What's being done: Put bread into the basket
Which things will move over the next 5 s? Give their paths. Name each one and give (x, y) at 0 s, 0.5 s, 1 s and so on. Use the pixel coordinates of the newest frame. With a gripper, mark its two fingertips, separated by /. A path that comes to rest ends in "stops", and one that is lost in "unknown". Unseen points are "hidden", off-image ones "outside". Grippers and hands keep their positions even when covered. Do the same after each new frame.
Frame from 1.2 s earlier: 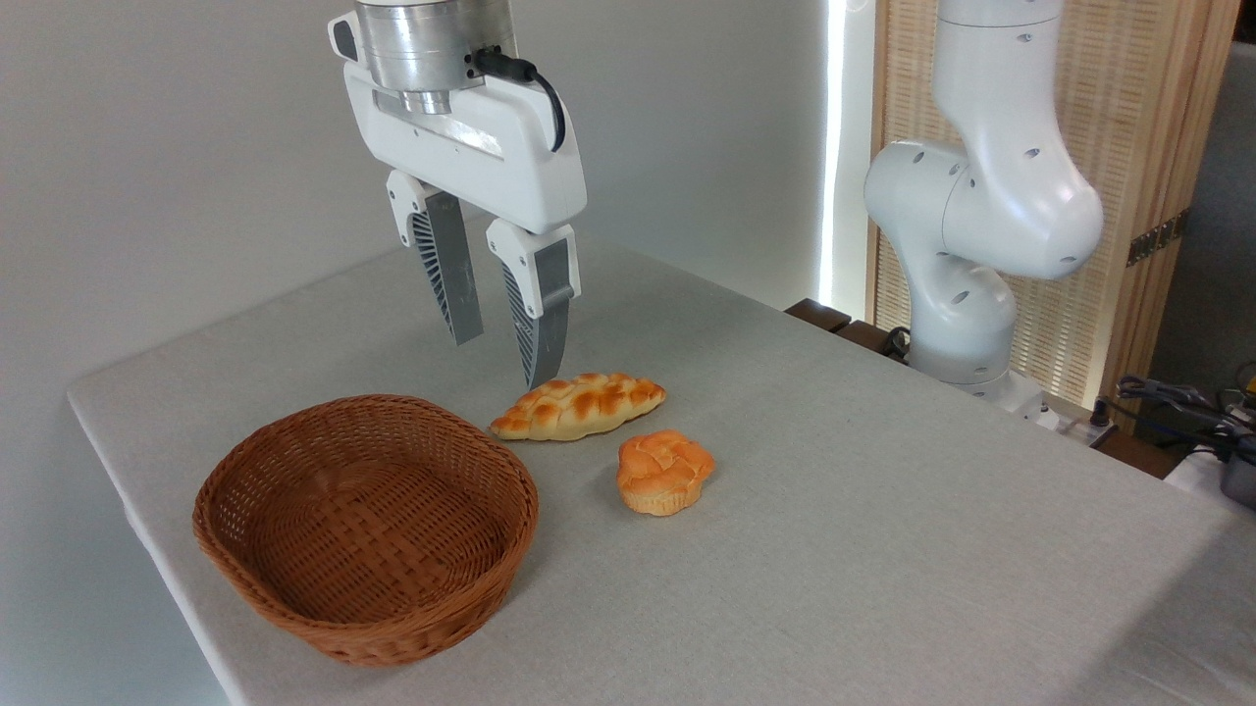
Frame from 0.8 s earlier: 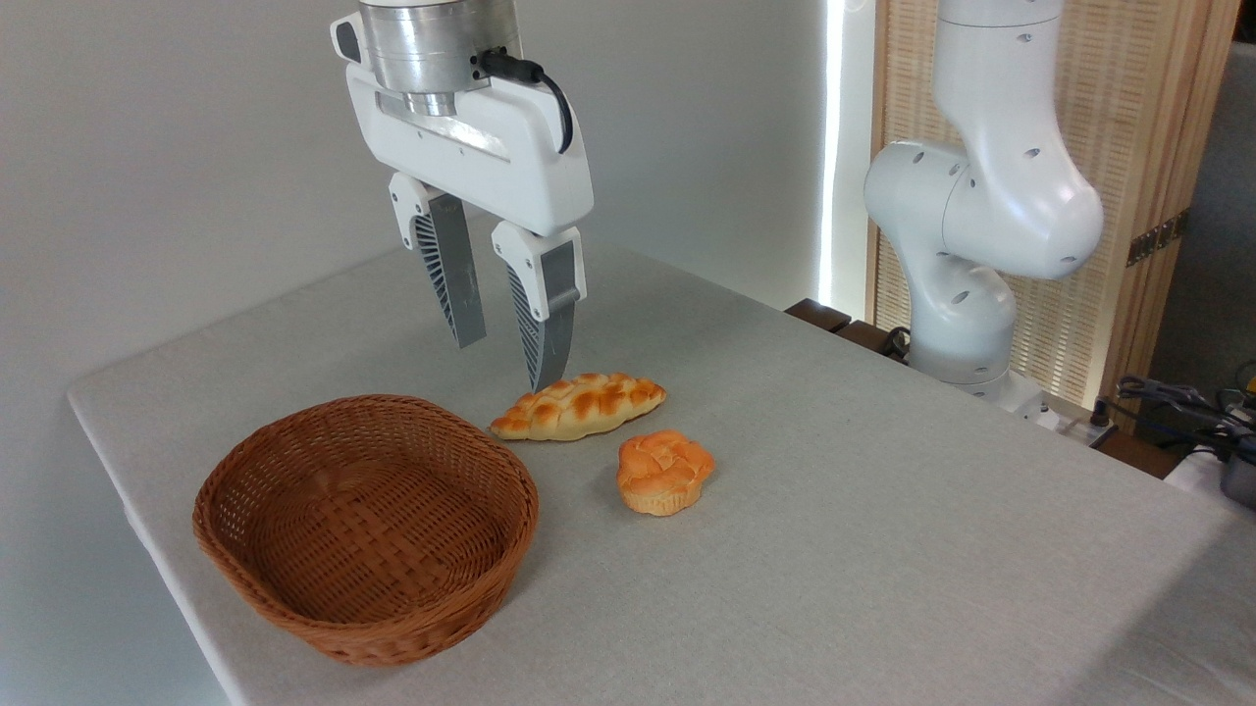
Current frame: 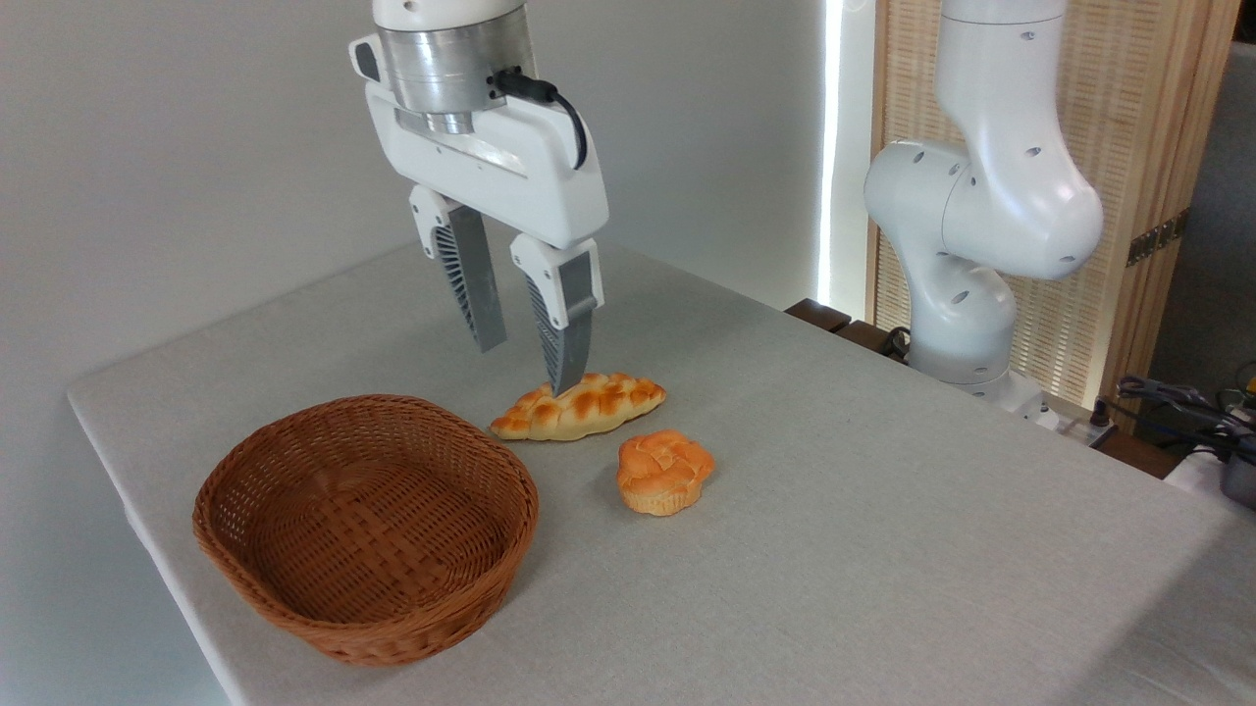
orange muffin-shaped bread: (663, 473) (663, 473) (663, 473) (663, 473) (662, 473) (655, 469) (612, 442) (569, 416) (429, 468) (421, 501) (424, 561)
white gripper with grey fingers: (493, 347)/(565, 390) (579, 357)/(644, 404) (632, 404)/(693, 451) (646, 430)/(701, 479) (646, 442)/(699, 489) (642, 441)/(684, 479) (607, 413)/(637, 440) (571, 384)/(591, 402) (433, 439)/(446, 461) (429, 463)/(432, 494) (429, 461)/(434, 519)

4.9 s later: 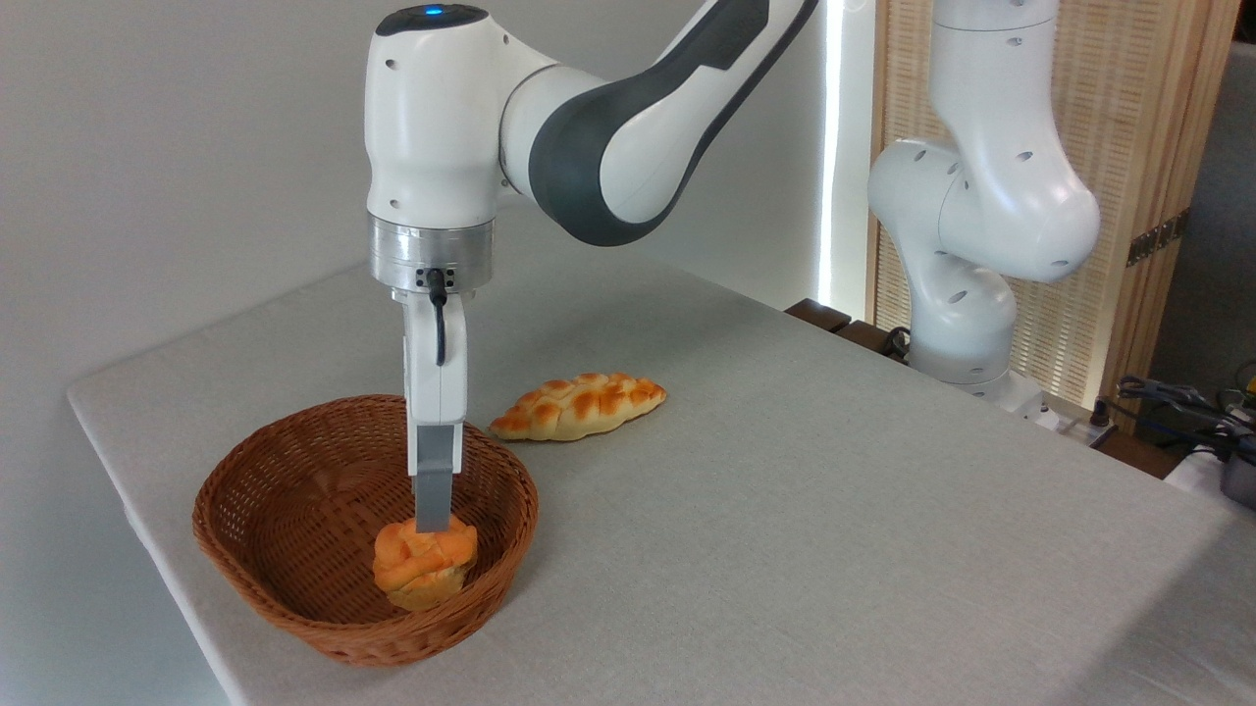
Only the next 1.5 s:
white gripper with grey fingers: (434, 473)/(432, 531) (408, 414)/(443, 471) (429, 366)/(476, 417) (449, 318)/(508, 363)

